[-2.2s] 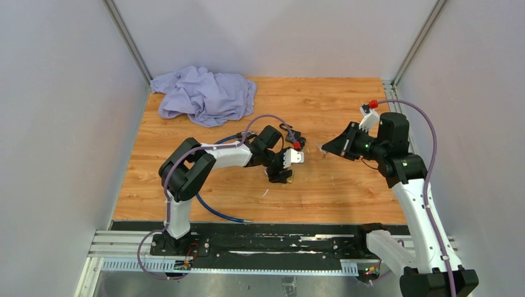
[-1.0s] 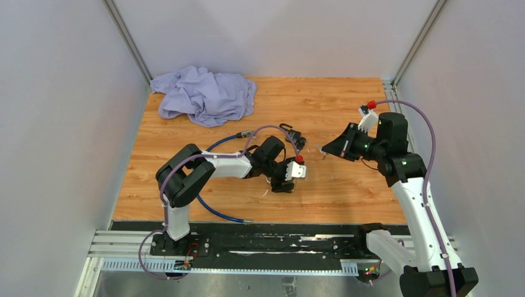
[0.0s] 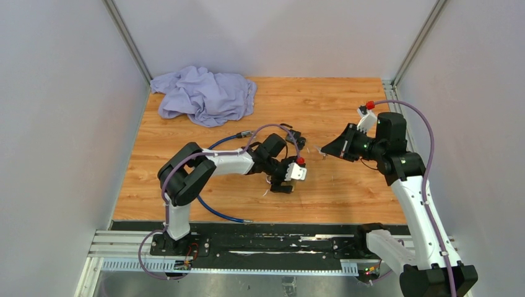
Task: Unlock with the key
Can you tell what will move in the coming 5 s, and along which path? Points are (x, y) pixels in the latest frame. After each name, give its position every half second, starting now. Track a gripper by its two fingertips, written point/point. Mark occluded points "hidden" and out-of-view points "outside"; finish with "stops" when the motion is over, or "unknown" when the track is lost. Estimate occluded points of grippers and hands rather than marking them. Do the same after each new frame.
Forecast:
brass padlock: (284, 185) (285, 185) (286, 186) (284, 186) (269, 181) (240, 151) (229, 158) (230, 163) (234, 164) (218, 162) (178, 175)
small silver key on a ring: (321, 152) (322, 154) (324, 155) (324, 155) (321, 155) (303, 153) (282, 153) (277, 157) (280, 157) (290, 150) (293, 152)
robot's left gripper: (294, 174)/(289, 193) (282, 177)/(279, 198) (288, 172)/(286, 192) (290, 177)/(288, 189) (271, 175)/(270, 187) (242, 146)/(242, 162) (232, 148)/(231, 168) (237, 152)/(233, 173) (240, 157)/(235, 178) (222, 154)/(224, 167) (185, 177)/(182, 189)
robot's right gripper: (322, 149)/(323, 149) (324, 150)/(324, 150) (325, 151)/(326, 152) (325, 151)/(326, 152) (324, 151)/(325, 151) (303, 148)/(303, 148) (282, 150)/(282, 150) (283, 156)/(283, 156) (280, 156)/(280, 155) (296, 148)/(297, 148) (296, 150)/(296, 149)

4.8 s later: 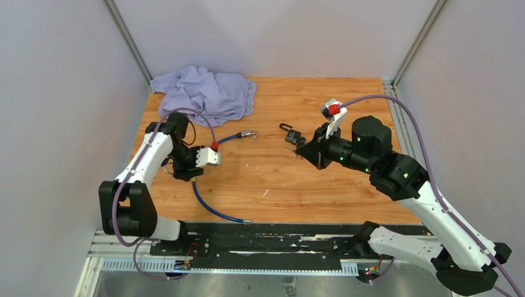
brass padlock: (178, 169) (178, 187) (214, 183) (224, 177) (232, 170) (232, 170) hidden hidden hidden hidden hidden
small silver key on a ring: (294, 152) (293, 152) (296, 151) (299, 150) (303, 150) (304, 149) (305, 148) (305, 148) (306, 147) (308, 147) (311, 148)
blue cable lock: (215, 174) (216, 174) (246, 167) (252, 166) stops
robot's left gripper: (190, 167)/(189, 180) (188, 188)/(184, 200) (224, 180)/(223, 192) (233, 171)/(236, 182) (238, 158)/(243, 176) (234, 152)/(236, 174) (228, 158)/(228, 181) (228, 162)/(228, 174) (227, 169)/(227, 171) (229, 169)/(229, 169) (231, 166)/(231, 166)
robot's right gripper: (296, 150)/(297, 149) (295, 150)/(296, 150) (300, 150)/(300, 149) (304, 149)/(304, 149) (308, 149)/(309, 148) (308, 148)/(308, 148) (309, 147)/(310, 147) (309, 146)/(310, 146) (310, 146)/(311, 146) (312, 146)/(313, 146) (315, 147)/(315, 146)

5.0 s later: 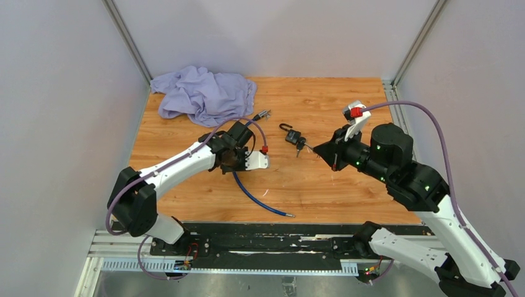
small silver key on a ring: (311, 148) (317, 147) (322, 148) stops
robot's left gripper: (231, 166)/(231, 166) (235, 166)/(234, 167) (243, 161)/(241, 167) (250, 157)/(244, 172) (236, 161)/(231, 183) (236, 158)/(231, 180) (236, 161)/(232, 177) (239, 164)/(236, 175) (237, 155)/(235, 175) (230, 153)/(229, 176) (224, 160)/(218, 182)
robot's right gripper: (315, 147)/(316, 146) (322, 146)/(323, 146) (327, 148)/(328, 147) stops

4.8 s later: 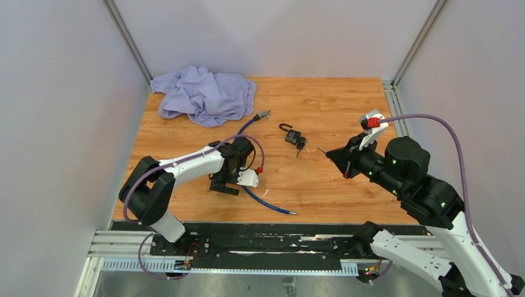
robot's left gripper: (221, 164)/(216, 187) (222, 146)/(218, 169) (215, 136)/(214, 160) (223, 167)/(216, 184) (224, 172)/(219, 180) (224, 172)/(224, 173) (235, 165)/(235, 165) (240, 162)/(239, 163) (247, 153)/(244, 159) (251, 148)/(247, 156) (256, 141)/(246, 162)

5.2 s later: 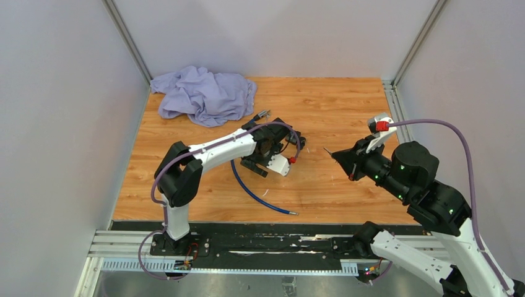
robot's left gripper: (258, 144)/(247, 162) (261, 139)/(250, 156) (261, 142)/(250, 159) (262, 142)/(253, 157) (256, 137)/(246, 148) (255, 149)/(247, 159) (255, 158)/(251, 171) (252, 160)/(248, 173) (256, 155)/(262, 170) (255, 147)/(256, 167) (259, 153)/(244, 168)

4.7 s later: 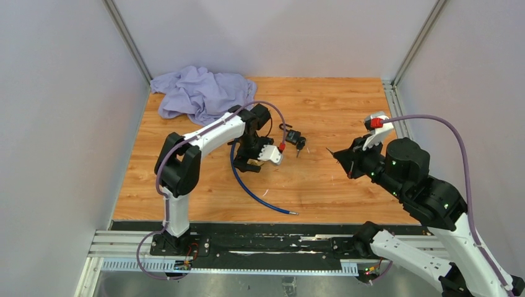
brass padlock: (250, 161) (250, 161) (250, 161) (250, 159) (250, 158) hidden (233, 132) (234, 134) (235, 135) stops
small silver key on a ring: (331, 152) (329, 149) (328, 148) (326, 148) (321, 148) (303, 146) (282, 140) (270, 139) (260, 140) (256, 141) (254, 142)
robot's left gripper: (253, 153)/(244, 171) (259, 153)/(244, 167) (261, 157)/(247, 170) (261, 157)/(253, 167) (262, 144)/(256, 156) (248, 113)/(244, 131) (235, 125)/(235, 144) (236, 122)/(238, 140) (238, 124)/(240, 142) stops
robot's right gripper: (335, 152)/(336, 151) (333, 149)/(334, 149) (333, 148)/(333, 147) (331, 147)/(331, 147) (327, 148)/(328, 148) (306, 143)/(307, 142) (285, 138)/(285, 138) (270, 138)/(270, 137) (263, 138)/(263, 138) (259, 138)/(259, 138) (257, 140)/(257, 140)

